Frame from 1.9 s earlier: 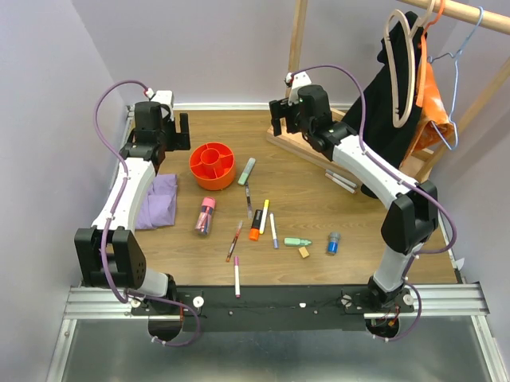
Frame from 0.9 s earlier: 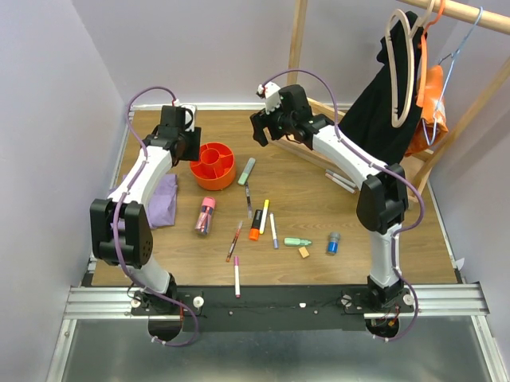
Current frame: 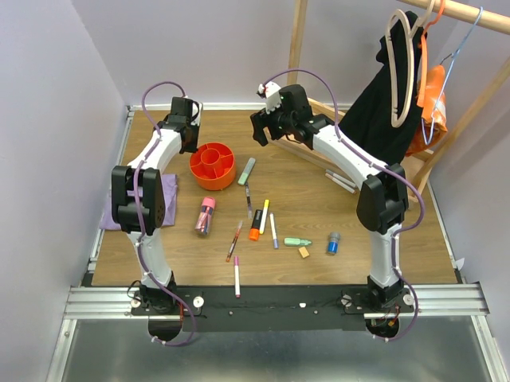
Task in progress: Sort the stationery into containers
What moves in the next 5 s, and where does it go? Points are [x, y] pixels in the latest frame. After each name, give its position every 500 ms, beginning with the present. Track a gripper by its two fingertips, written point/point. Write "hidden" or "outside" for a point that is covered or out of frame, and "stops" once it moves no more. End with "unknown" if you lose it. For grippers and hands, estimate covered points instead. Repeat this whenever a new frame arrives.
pale green highlighter: [247, 171] [247, 171] [247, 171] [247, 171] [247, 171] [245, 171] [245, 172] [248, 175] [251, 177] [254, 179] [271, 188]
thin dark pen: [249, 201] [249, 201] [249, 201] [249, 201] [249, 201] [249, 201] [249, 201] [250, 202] [250, 203] [251, 204] [255, 211]
robot's left gripper: [186, 149]/[191, 150] [178, 140]/[190, 142] [161, 137]/[180, 139] [172, 157]/[190, 159] [171, 160]/[189, 162] [169, 161]/[187, 162] [172, 166]/[190, 167] stops
robot's right gripper: [254, 137]/[271, 125] [253, 138]/[270, 126] [255, 164]/[254, 145] [260, 178]/[252, 163] [249, 178]/[240, 164] [245, 180]/[239, 172] [248, 183]/[242, 176] [253, 185]/[248, 179] [253, 187]/[247, 180] [251, 186]/[250, 184] [265, 192]/[264, 189]

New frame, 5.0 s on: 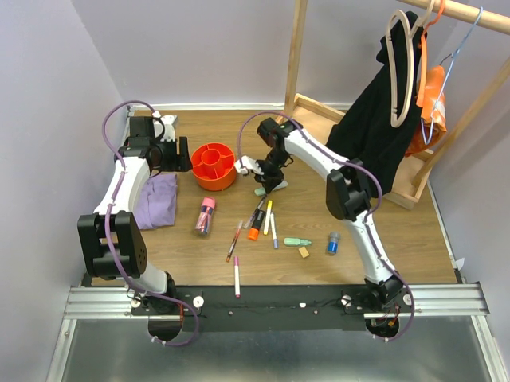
pale green highlighter: [271, 188] [250, 136] [233, 117] [222, 127] [219, 135] [220, 143] [220, 146] stops
robot's left gripper: [173, 165]/[191, 166] [173, 161]/[192, 161] [174, 160]/[192, 160] [172, 162]/[191, 162] [171, 163]/[190, 163] [171, 164]/[190, 164] [171, 163]/[189, 163] [169, 161]/[189, 161] [171, 167]/[190, 167] [171, 175]/[190, 175] [172, 179]/[191, 180]
robot's right gripper: [265, 192]/[264, 189] [245, 136]/[246, 134] [227, 109]/[228, 107] [219, 123]/[220, 122] [215, 130]/[216, 129] [219, 146]/[220, 143] [222, 138]/[225, 132] [256, 176]/[254, 166] [265, 225]/[256, 221] [259, 231]/[248, 226] [258, 236]/[248, 232]

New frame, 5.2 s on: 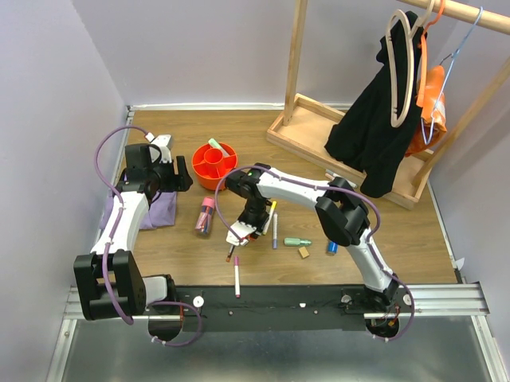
black highlighter with orange cap: [257, 224] [237, 184] [239, 143] [235, 117] [229, 125] [219, 137] [221, 143] [223, 148] stops
robot's left gripper: [172, 180]/[191, 180] [165, 177]/[184, 177] [160, 156]/[179, 158] [162, 148]/[182, 149] [166, 153]/[186, 156] [168, 155]/[188, 157] [174, 155]/[194, 159] [175, 156]/[195, 160] [182, 153]/[202, 159] [173, 144]/[196, 150] [174, 168]/[199, 172]
robot's right gripper: [256, 235]/[251, 233] [235, 204]/[232, 201] [239, 133]/[239, 129] [230, 112]/[231, 110] [224, 121]/[224, 119] [214, 133]/[214, 131] [214, 139]/[215, 137] [218, 150]/[219, 146] [219, 143]/[222, 135] [237, 156]/[239, 147] [258, 197]/[257, 185]

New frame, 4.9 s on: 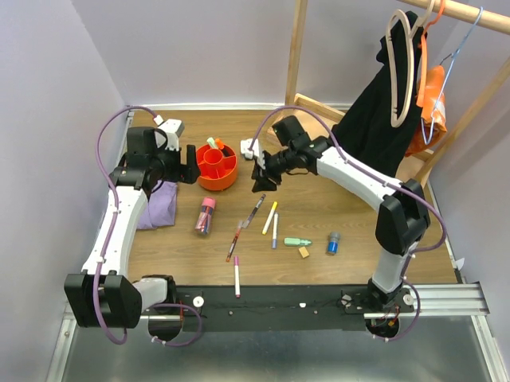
white marker with blue cap: [275, 231] [275, 231] [275, 231] [275, 231] [275, 231] hidden hidden hidden [234, 148] [224, 140] [224, 152]
robot's left gripper: [175, 167]/[199, 171] [174, 171]/[198, 176] [176, 178]/[200, 183] [169, 180]/[194, 184] [167, 184]/[192, 188] [166, 186]/[191, 189] [165, 188]/[190, 190] [163, 179]/[189, 182] [169, 196]/[193, 192] [155, 189]/[178, 181] [147, 186]/[170, 178]
robot's right gripper: [253, 190]/[252, 179] [280, 218]/[277, 207] [274, 214]/[271, 204] [268, 231]/[262, 227] [275, 242]/[268, 239] [278, 245]/[272, 243] [272, 242]/[272, 242] [231, 191]/[231, 191] [228, 124]/[228, 124] [219, 134]/[219, 134] [218, 142]/[218, 142]

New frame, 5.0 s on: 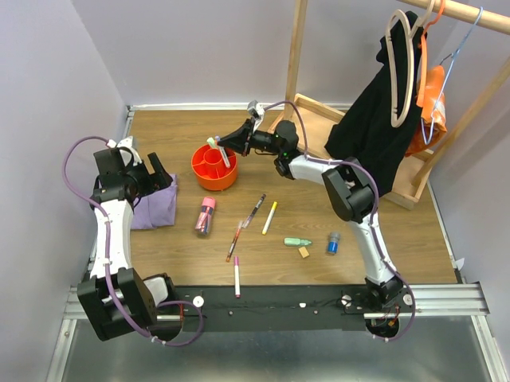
white marker with blue cap: [224, 152] [229, 157] [232, 161] stops
white marker with beige cap: hidden hidden [340, 183] [340, 183] [340, 183] [340, 183] [339, 185] [335, 189] [277, 165] [227, 147] [224, 150]
robot's left gripper: [147, 186]/[170, 178] [149, 185]/[172, 177] [150, 174]/[172, 168] [153, 173]/[175, 166] [155, 173]/[176, 166] [156, 172]/[176, 165] [156, 171]/[176, 163] [156, 172]/[176, 164] [154, 174]/[176, 167] [151, 174]/[174, 168] [149, 176]/[172, 171]
robot's right gripper: [218, 142]/[218, 142] [222, 147]/[225, 140] [272, 147]/[278, 139] [313, 176]/[319, 170] [325, 179]/[331, 173] [326, 182]/[332, 176] [324, 184]/[328, 180] [323, 181]/[323, 181] [267, 129]/[267, 129] [225, 135]/[225, 135] [221, 139]/[221, 139]

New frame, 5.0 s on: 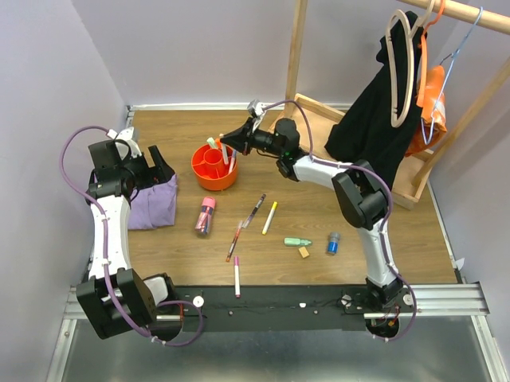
white marker with beige cap: [224, 150] [228, 159] stops
white marker with grey cap: hidden hidden hidden [341, 178] [341, 178] [341, 178] [341, 178] [341, 181] [322, 186] [285, 159] [229, 160]
robot's right gripper: [221, 139]/[221, 139] [222, 150]/[225, 145] [238, 133]/[244, 129] [314, 156]/[321, 152] [325, 169]/[331, 164] [327, 177]/[333, 171] [327, 178]/[332, 173] [332, 177]/[333, 175] [320, 184]/[320, 184] [286, 154]/[286, 154] [227, 135]/[227, 135]

